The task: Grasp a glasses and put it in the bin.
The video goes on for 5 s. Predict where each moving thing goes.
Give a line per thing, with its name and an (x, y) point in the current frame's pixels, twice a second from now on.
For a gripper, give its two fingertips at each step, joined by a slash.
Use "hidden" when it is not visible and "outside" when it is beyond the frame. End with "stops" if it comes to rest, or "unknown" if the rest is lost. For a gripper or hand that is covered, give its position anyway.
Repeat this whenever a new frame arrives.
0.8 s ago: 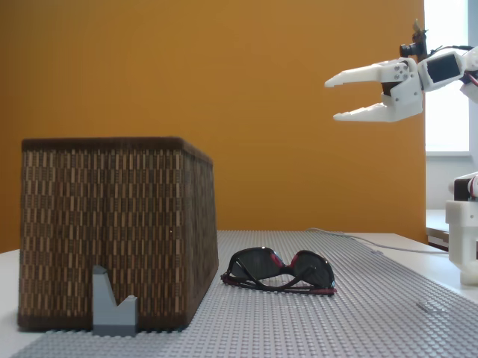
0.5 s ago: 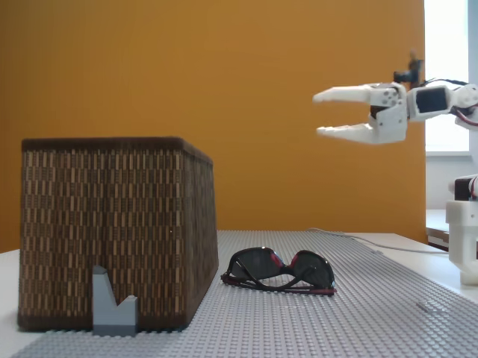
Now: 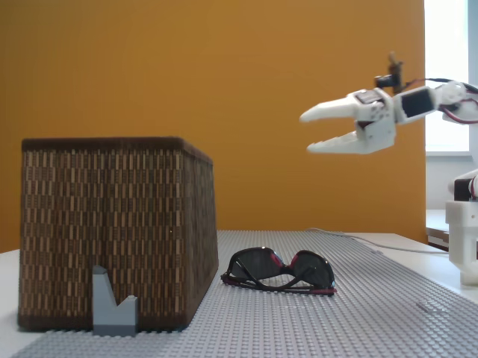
black and red sunglasses: (279, 271) (279, 271) (279, 271) (279, 271) (275, 269) (265, 199) (235, 85) (184, 119) hidden hidden hidden
gripper: (305, 147)/(299, 121) (301, 180)/(289, 166) (337, 212)/(331, 211) (317, 249)/(310, 249) (296, 264)/(292, 263) (287, 213)/(287, 213) (259, 88)/(259, 88) (210, 125)/(210, 125) (205, 148)/(199, 124) (230, 103)/(225, 67) (312, 119)/(299, 86)

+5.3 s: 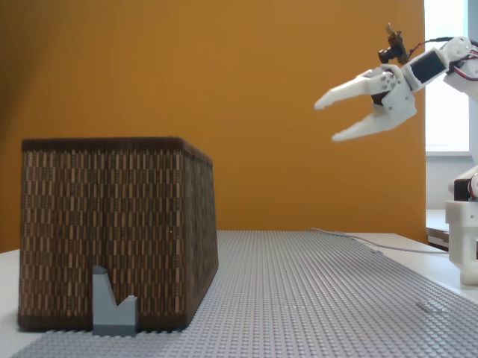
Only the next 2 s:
gripper: (331, 139)/(315, 112) (336, 158)/(319, 132) (338, 157)/(321, 131) (339, 157)/(323, 131) (339, 158)/(324, 134)

